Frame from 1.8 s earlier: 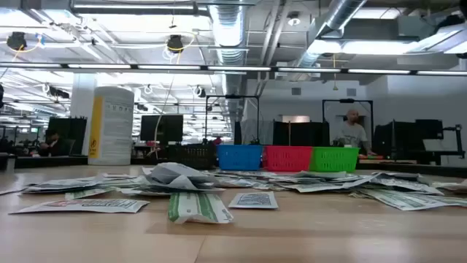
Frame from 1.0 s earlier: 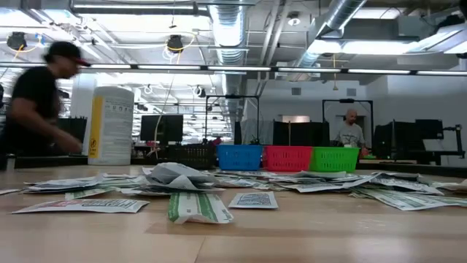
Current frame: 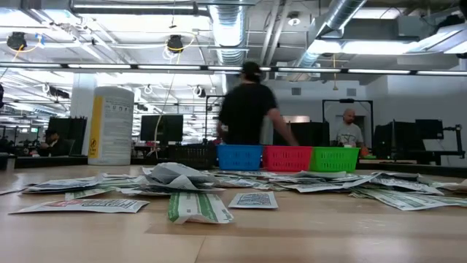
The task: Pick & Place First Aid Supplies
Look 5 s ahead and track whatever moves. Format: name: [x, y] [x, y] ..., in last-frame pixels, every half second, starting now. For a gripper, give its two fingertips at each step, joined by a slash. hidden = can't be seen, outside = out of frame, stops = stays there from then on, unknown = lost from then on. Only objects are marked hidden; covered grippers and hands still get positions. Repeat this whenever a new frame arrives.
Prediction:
robot's left gripper: outside outside outside outside outside outside outside outside [183, 12]/[183, 10] [180, 17]/[180, 15] [171, 15]/[170, 13]
robot's right gripper: outside outside outside outside outside outside outside outside outside [345, 14]/[345, 14] [331, 45]/[331, 45]

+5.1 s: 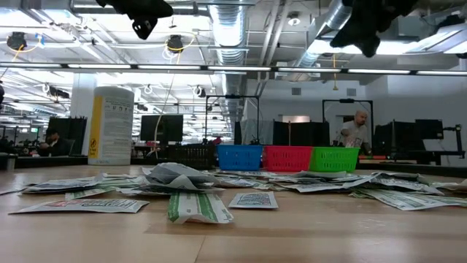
robot's left gripper: [171, 14]/[170, 12] [171, 13]/[171, 10] [182, 13]/[181, 10] [187, 10]/[187, 7] [208, 13]/[207, 10] stops
robot's right gripper: [329, 49]/[329, 49] [327, 62]/[327, 63] [354, 77]/[352, 83] [392, 62]/[387, 72] [453, 59]/[439, 73] outside outside outside outside outside outside

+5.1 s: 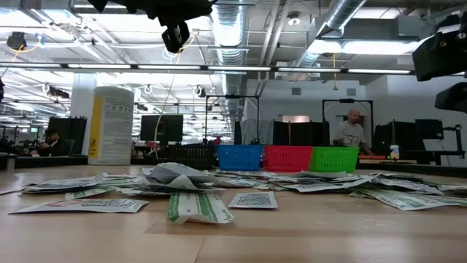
white gauze packet: [457, 186] [457, 186] [457, 186] [453, 182] [452, 174] [451, 155] [429, 98] [357, 39] hidden hidden hidden
robot's left gripper: [209, 11]/[209, 8] [209, 11]/[209, 8] [209, 11]/[209, 8] [209, 11]/[209, 8] [209, 6]/[208, 3] [209, 5]/[209, 2] [210, 5]/[209, 1] [209, 4]/[209, 1] outside outside [194, 11]/[194, 10]
robot's right gripper: outside outside outside outside outside outside [463, 95]/[463, 95] [340, 9]/[340, 9] outside outside [270, 8]/[270, 8]

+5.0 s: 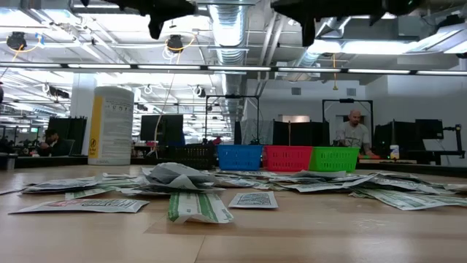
white gauze packet: hidden [258, 4] [249, 3] [247, 2] [246, 2] [244, 1] [243, 1] [242, 0] [241, 0] hidden hidden
robot's left gripper: [194, 11]/[194, 10] outside [221, 11]/[219, 4] [229, 14]/[226, 3] [235, 5]/outside outside outside outside stops
robot's right gripper: [270, 8]/[270, 8] [261, 5]/[261, 5] [253, 6]/[253, 6] [251, 5]/[251, 5] outside [248, 0]/[248, 0] outside outside outside outside outside/[242, 4]

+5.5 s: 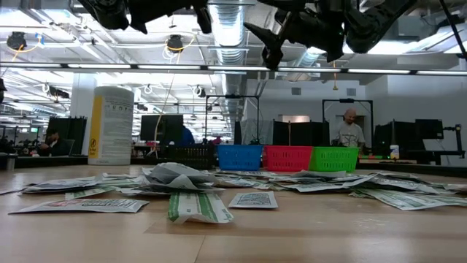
white gauze packet: hidden hidden [197, 52] [197, 67] [197, 86] [198, 105] [203, 119] [208, 135] [206, 150] [204, 156] [204, 156]
robot's left gripper: outside outside [200, 34]/[200, 33] [202, 46]/[202, 45] [197, 54]/[198, 54] [205, 94]/[206, 94] [214, 106]/[214, 106] [208, 116]/[209, 117] [204, 116]/[207, 117] [199, 70]/[202, 67] [193, 66]/[195, 61]
robot's right gripper: [253, 0]/[244, 24] [259, 76]/[265, 89] [303, 107]/[309, 113] [280, 86]/[287, 95] [273, 80]/[280, 88] [269, 105]/[278, 112] [268, 106]/[276, 112] [267, 105]/[275, 112] [267, 105]/[275, 112] [269, 105]/[274, 115] [277, 111]/[279, 120]

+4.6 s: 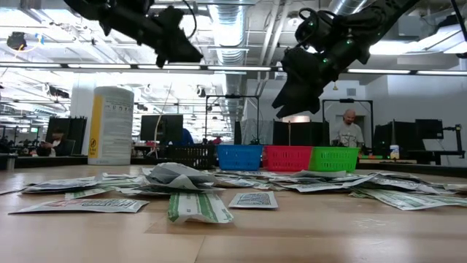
robot's left gripper: [199, 60]/[201, 56] [193, 66]/[195, 61] [191, 73]/[192, 67] [178, 80]/[178, 71] [200, 59]/[202, 50] [201, 58]/[202, 49] stops
robot's right gripper: [272, 107]/[276, 117] [282, 114]/[283, 123] [318, 129]/[320, 140] [289, 114]/[304, 129] [273, 137]/[290, 152] [286, 172]/[301, 182] [307, 184]/[317, 187] [312, 173]/[317, 175] [301, 164]/[313, 168] [308, 190]/[321, 190] [308, 179]/[316, 180]

